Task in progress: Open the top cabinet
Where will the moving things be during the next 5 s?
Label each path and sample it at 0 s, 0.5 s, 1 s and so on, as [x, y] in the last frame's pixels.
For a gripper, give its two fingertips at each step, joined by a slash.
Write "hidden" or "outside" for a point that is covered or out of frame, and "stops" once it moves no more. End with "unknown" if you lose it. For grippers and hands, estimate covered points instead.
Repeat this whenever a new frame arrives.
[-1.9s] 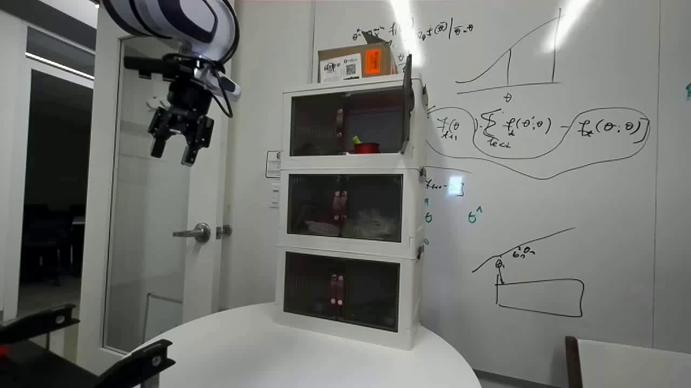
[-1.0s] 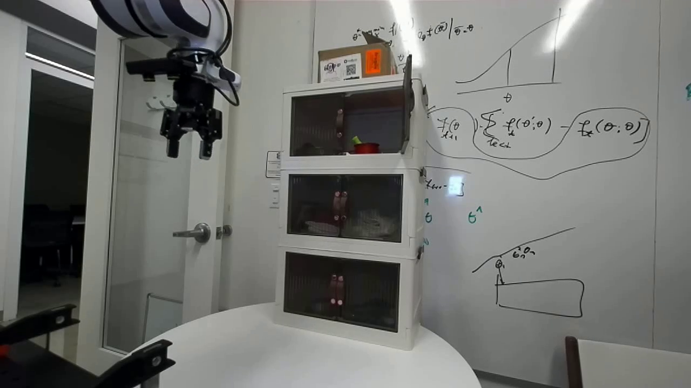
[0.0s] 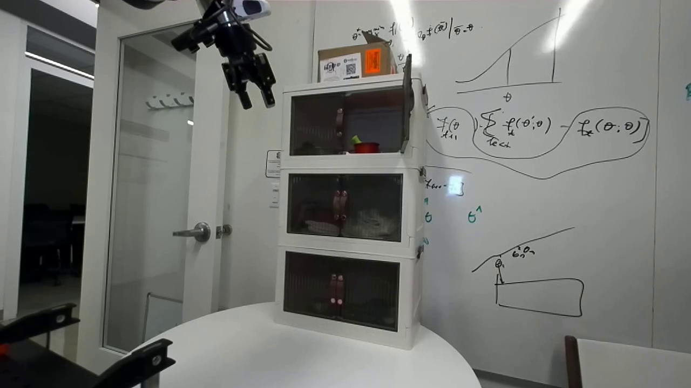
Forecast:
gripper: [271, 108]/[250, 109] [269, 107]/[248, 108] [301, 86]/[281, 94] [343, 68]/[323, 84] [338, 74]/[323, 85] [337, 94]/[325, 99] [330, 96]/[320, 97] [337, 89]/[328, 93] [332, 93]/[325, 99] [329, 96]/[324, 102] [336, 104]/[330, 111]

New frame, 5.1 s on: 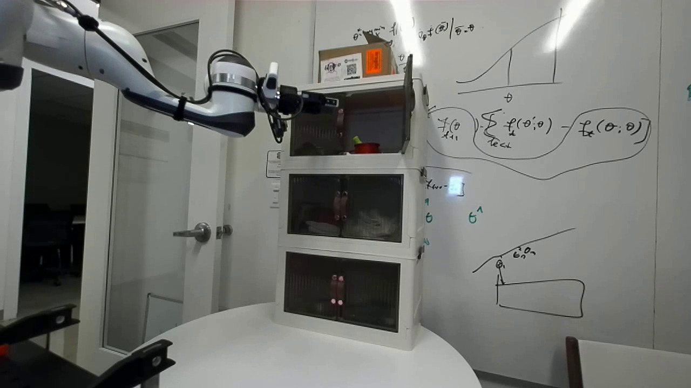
dark translucent cabinet door: [317, 125] [317, 125] [317, 125] [317, 125] [317, 125] [316, 124] [313, 123] [310, 121] [306, 120] [302, 119] [298, 118]
gripper: [336, 105]/[330, 112] [337, 110]/[330, 118] [343, 113]/[336, 121] [345, 117]/[340, 122] [341, 120]/[340, 121] [337, 119]/[337, 120] [329, 115]/[328, 116] [322, 102]/[319, 107] [313, 92]/[307, 99] [310, 83]/[301, 88] [309, 74]/[298, 77]

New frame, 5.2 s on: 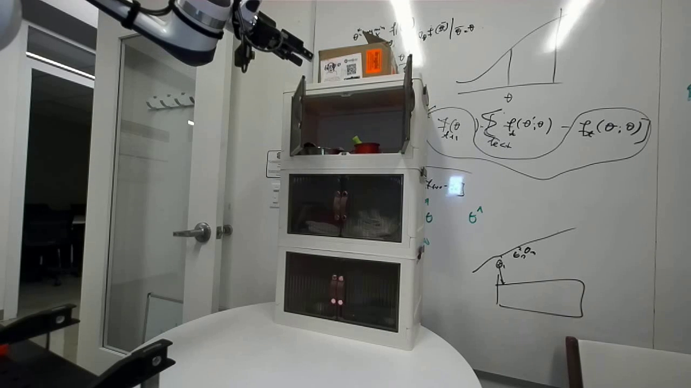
dark translucent cabinet door: [297, 117] [296, 117] [294, 117] [293, 117] [292, 116] [291, 116] [290, 116] [290, 116] [290, 116] [283, 116] [273, 117]
gripper: [312, 59]/[301, 64] [318, 42]/[305, 50] [312, 51]/[298, 59] [304, 61]/[285, 65] [292, 72]/[271, 72] [278, 71]/[252, 72] [290, 53]/[259, 60] [302, 71]/[270, 76] [303, 83]/[272, 85] [287, 84]/[256, 83] [267, 86]/[237, 83]

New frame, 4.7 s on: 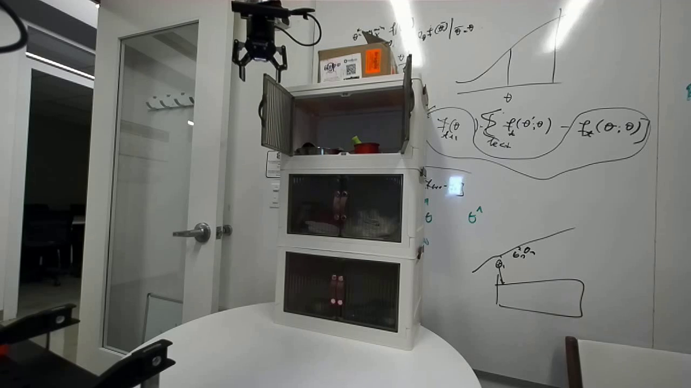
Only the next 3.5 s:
gripper: [278, 85]/[247, 82] [263, 86]/[233, 82] [277, 54]/[246, 50] [306, 33]/[275, 37] [313, 73]/[282, 84] [310, 108]/[276, 118] [302, 130]/[269, 137] [301, 130]/[268, 136]

